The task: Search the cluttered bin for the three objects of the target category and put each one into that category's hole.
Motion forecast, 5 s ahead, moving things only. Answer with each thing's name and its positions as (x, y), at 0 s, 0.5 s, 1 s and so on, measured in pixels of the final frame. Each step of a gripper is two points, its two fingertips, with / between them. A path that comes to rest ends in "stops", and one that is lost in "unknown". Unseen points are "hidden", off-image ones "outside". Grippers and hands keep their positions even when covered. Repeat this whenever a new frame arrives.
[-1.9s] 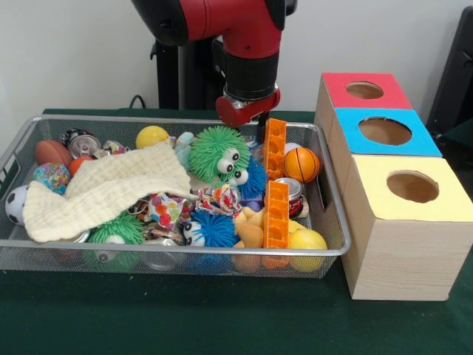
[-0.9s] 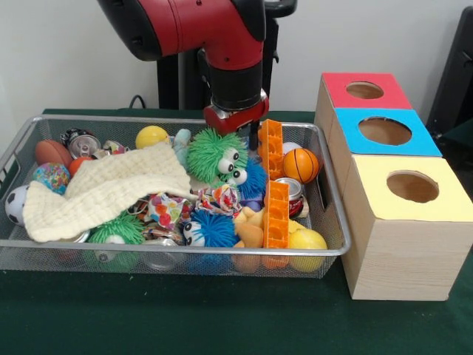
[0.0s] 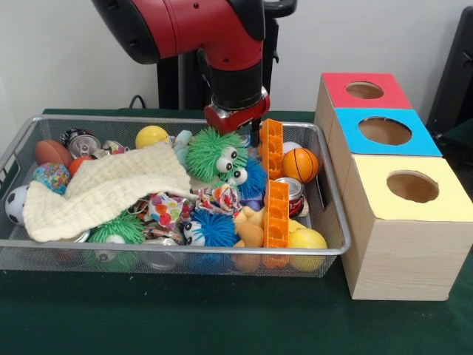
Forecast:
crushed clear plastic bottle with blue label: (245, 147) (245, 147) (245, 149) (247, 150) (248, 150) (244, 145) (237, 134) (228, 122) (247, 111) (278, 102) (306, 87)
green spiky ball with eyes: (216, 155) (216, 155) (217, 157) (219, 157) (219, 156) (217, 154) (213, 151) (211, 149) (216, 149) (223, 150) (233, 147)
gripper: (251, 148)/(234, 158) (251, 147)/(234, 158) (253, 154)/(236, 165) (250, 159)/(241, 165) (246, 159)/(244, 160) (236, 153)/(234, 154) (227, 141)/(225, 142) (219, 121)/(217, 121) (235, 108)/(233, 109) (271, 102)/(269, 104) (298, 85)/(296, 86)

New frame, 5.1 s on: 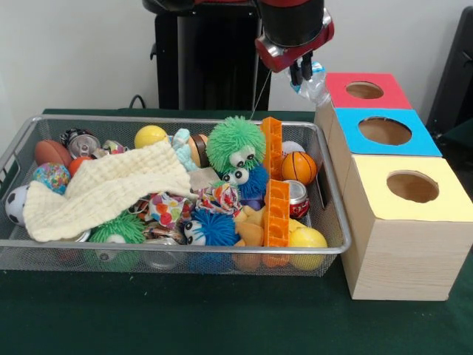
crushed clear plastic bottle with blue label: (311, 84) (330, 80) (346, 89) (370, 102) (383, 114) (381, 128) (378, 129) (384, 132) (386, 132) hidden hidden
green spiky ball with eyes: (236, 146) (256, 145) (262, 150) (273, 159) (281, 164) (284, 166) (284, 166) (279, 169) (272, 172) stops
gripper: (303, 82)/(300, 83) (321, 78)/(319, 80) (335, 91)/(333, 93) (360, 102)/(358, 104) (382, 108)/(380, 110) (374, 139)/(372, 141) (375, 140)/(373, 142) (386, 132)/(376, 139) (391, 130)/(372, 142) (385, 133)/(366, 146) (382, 137)/(360, 149)

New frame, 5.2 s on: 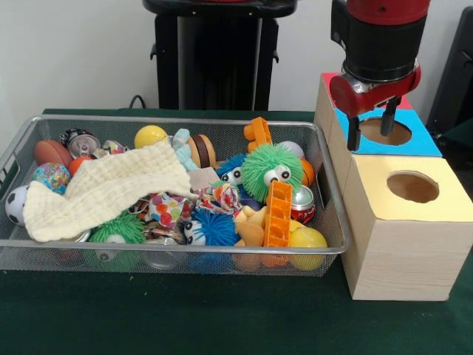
gripper: (379, 137)/(357, 149) (374, 131)/(349, 142) (339, 128)/(311, 138) (273, 134)/(242, 142) (188, 143)/(155, 149) (116, 168)/(84, 175) (115, 174)/(83, 181) (128, 165)/(98, 173) (129, 162)/(100, 170) (122, 165)/(93, 173) (117, 165)/(89, 173)

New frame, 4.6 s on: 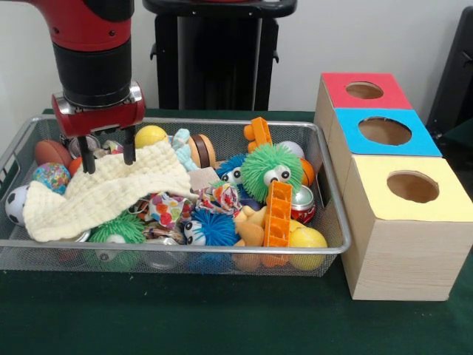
cream cloth: (107, 190) (107, 190) (107, 190) (113, 193) (118, 196) (121, 198) (125, 198) (145, 193) (192, 182) (229, 174) (239, 173)
crumpled colourful dotted paper: (164, 208) (164, 208) (164, 208) (170, 212) (176, 215) (178, 216) (180, 216) (187, 214) (196, 207) (206, 198) (209, 195)
gripper: (122, 166)/(93, 174) (114, 165)/(86, 173) (93, 167)/(66, 174) (113, 182)/(87, 190) (141, 200)/(115, 209) (130, 205)/(128, 205) (135, 205)/(135, 205) (162, 192)/(162, 192) (230, 170)/(230, 170) (270, 158)/(270, 158) (273, 159)/(273, 159)

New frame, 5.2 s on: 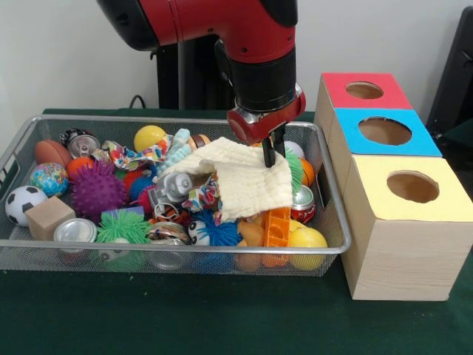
cream cloth: (239, 174) (242, 178) (242, 178) (242, 178) (238, 179) (226, 179) (208, 179) (182, 178) (149, 180) (133, 180) (128, 180)
crumpled colourful dotted paper: (209, 195) (209, 197) (209, 197) (209, 197) (208, 199) (202, 203) (191, 205) (175, 205) (155, 208) (141, 208) (137, 204)
gripper: (276, 165)/(276, 165) (279, 171)/(279, 171) (279, 171)/(279, 171) (280, 171)/(280, 171) (274, 171)/(274, 171) (246, 168)/(246, 168) (211, 169)/(211, 169) (176, 169)/(176, 169) (142, 162)/(142, 162) (109, 158)/(109, 158) (97, 158)/(97, 158)

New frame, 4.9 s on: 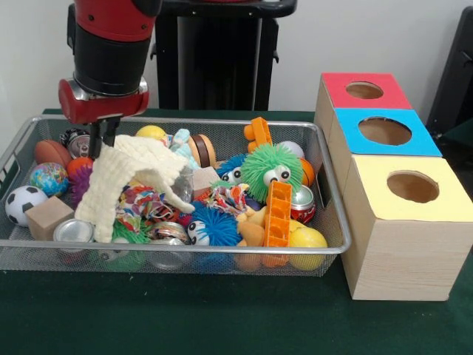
cream cloth: (129, 180) (125, 180) (109, 177) (101, 179) (101, 183) stops
crumpled colourful dotted paper: (138, 206) (135, 202) (118, 198) (111, 203) stops
gripper: (99, 158)/(99, 158) (87, 159)/(87, 159) (66, 158)/(66, 158) (67, 156)/(58, 159) (99, 153)/(71, 163) (152, 133)/(124, 144) (214, 136)/(191, 150) (217, 147)/(196, 161) (187, 146)/(165, 158) (186, 161)/(164, 173) (199, 184)/(178, 197)

